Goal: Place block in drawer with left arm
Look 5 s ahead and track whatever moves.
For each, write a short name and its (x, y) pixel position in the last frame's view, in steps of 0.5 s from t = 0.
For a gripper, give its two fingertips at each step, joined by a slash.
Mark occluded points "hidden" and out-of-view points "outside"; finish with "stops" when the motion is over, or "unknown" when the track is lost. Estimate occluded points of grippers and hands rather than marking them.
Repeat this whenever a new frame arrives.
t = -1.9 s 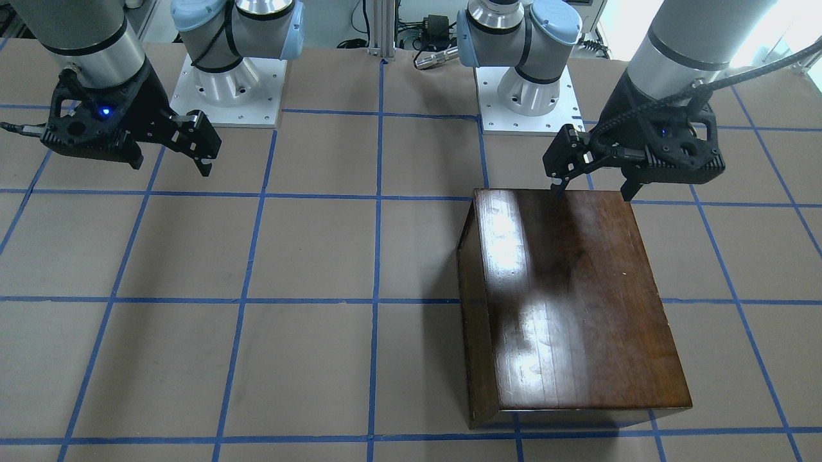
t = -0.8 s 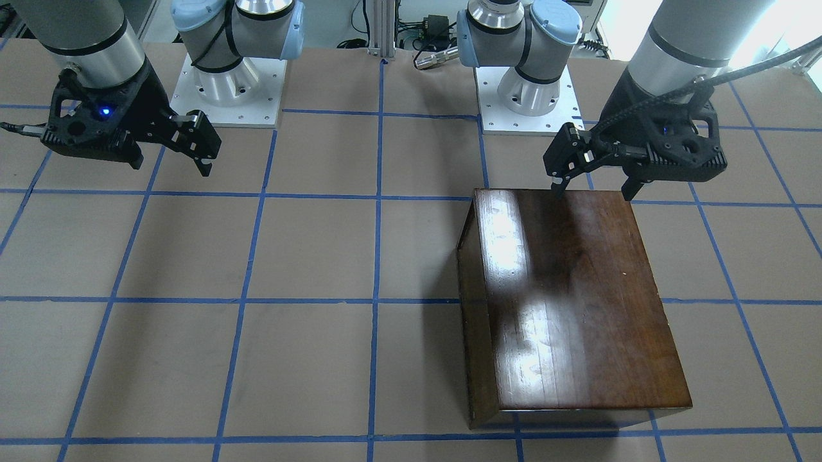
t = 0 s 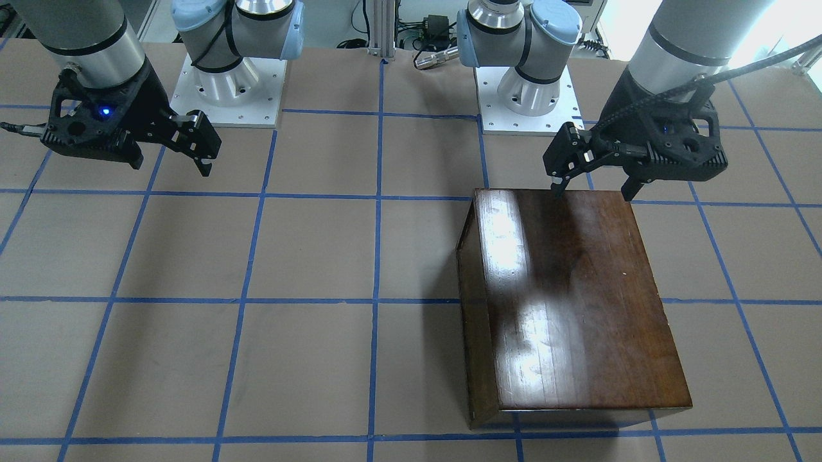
robot's left gripper: (620, 197)/(556, 194) (624, 195)/(559, 193) (645, 192)/(581, 191) (694, 201)/(632, 204) (737, 225)/(679, 225) (747, 259)/(691, 254) (745, 277)/(694, 267) (727, 291)/(683, 281) (699, 296)/(661, 285) (689, 301)/(652, 290) (682, 305)/(646, 295)

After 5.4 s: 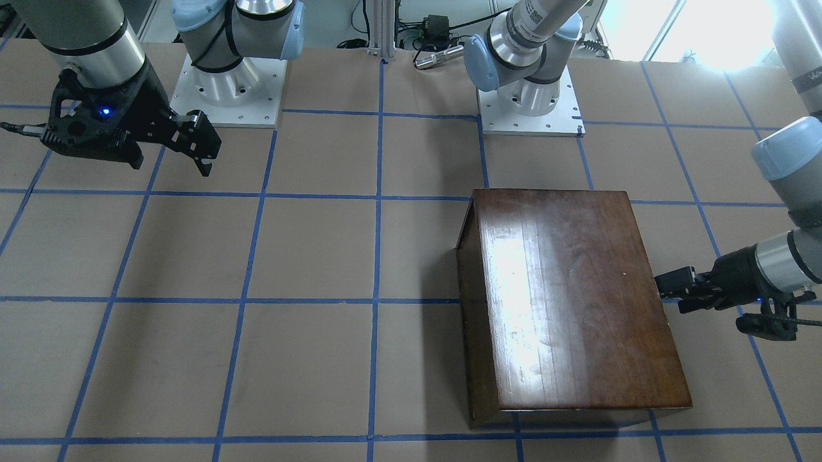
wooden drawer with white handle: hidden hidden (588, 303) (602, 303) (616, 303) (627, 303) (637, 303) (646, 303) (653, 303) (660, 303) (663, 303)
robot's left gripper: (676, 308)/(641, 298) (675, 310)/(640, 301) (677, 315)/(647, 308) (694, 313)/(665, 306) (712, 307)/(682, 302) (720, 306)/(690, 301) (730, 302)/(699, 298) (740, 299)/(709, 295) (746, 297)/(715, 293) (758, 291)/(725, 287) (769, 289)/(735, 285)

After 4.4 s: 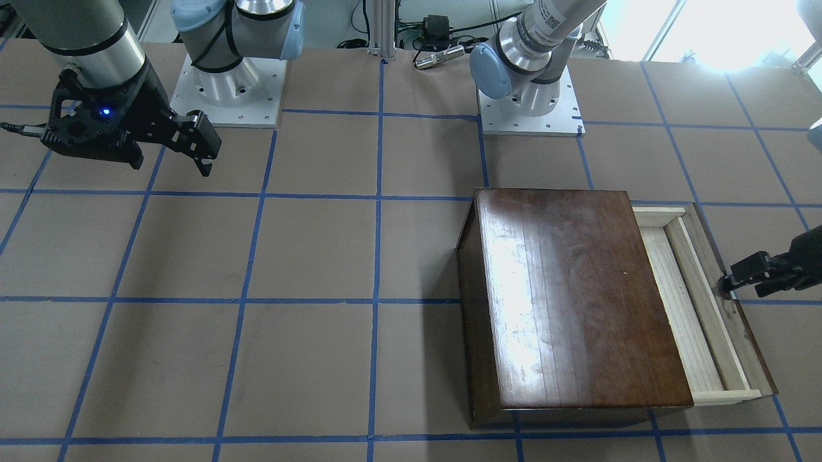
robot's left gripper: (755, 292)/(723, 288) (764, 289)/(731, 284) (791, 292)/(752, 288) outside/(791, 302) outside outside outside outside outside outside outside

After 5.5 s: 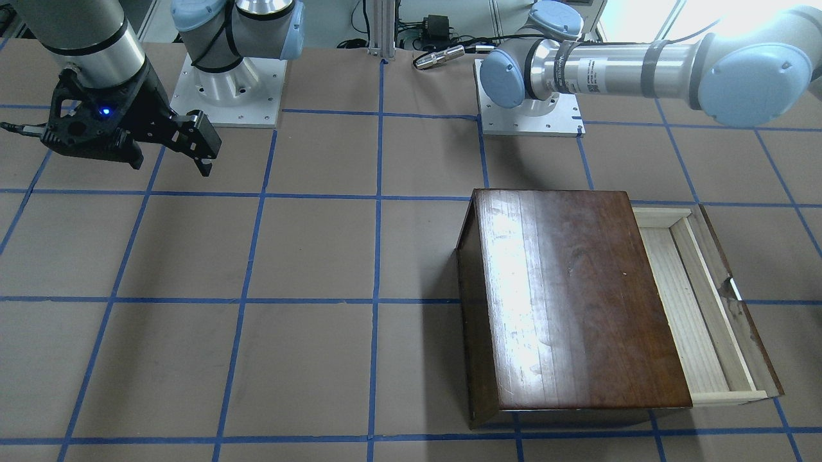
yellow block: hidden hidden hidden hidden (813, 254) (781, 259) (728, 268) (698, 278) (675, 287) (671, 287) (667, 287)
robot's left gripper: outside outside outside outside outside (794, 256)/(764, 255) (740, 266)/(710, 266) (709, 278)/(680, 278) (710, 283)/(672, 282) (730, 275)/(679, 274) (747, 221)/(692, 218)

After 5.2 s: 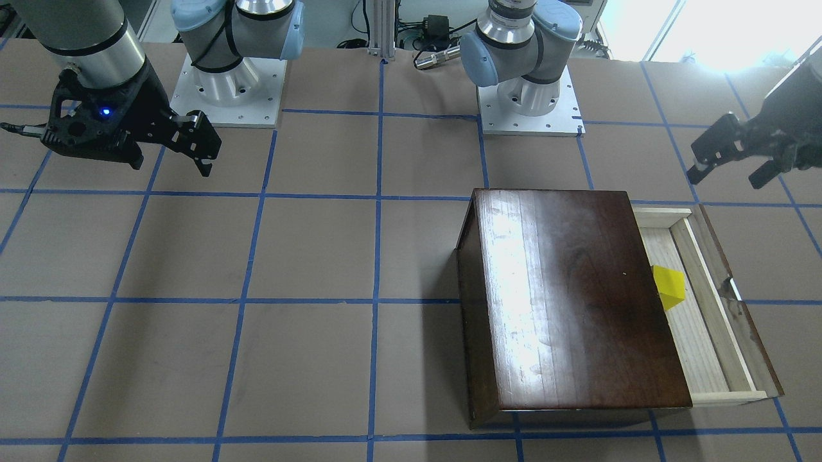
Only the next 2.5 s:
robot's left gripper: (748, 185)/(691, 181) (737, 152)/(677, 147) (688, 156)/(628, 155) (617, 162)/(556, 162) (605, 169)/(542, 171) (609, 175)/(545, 175)

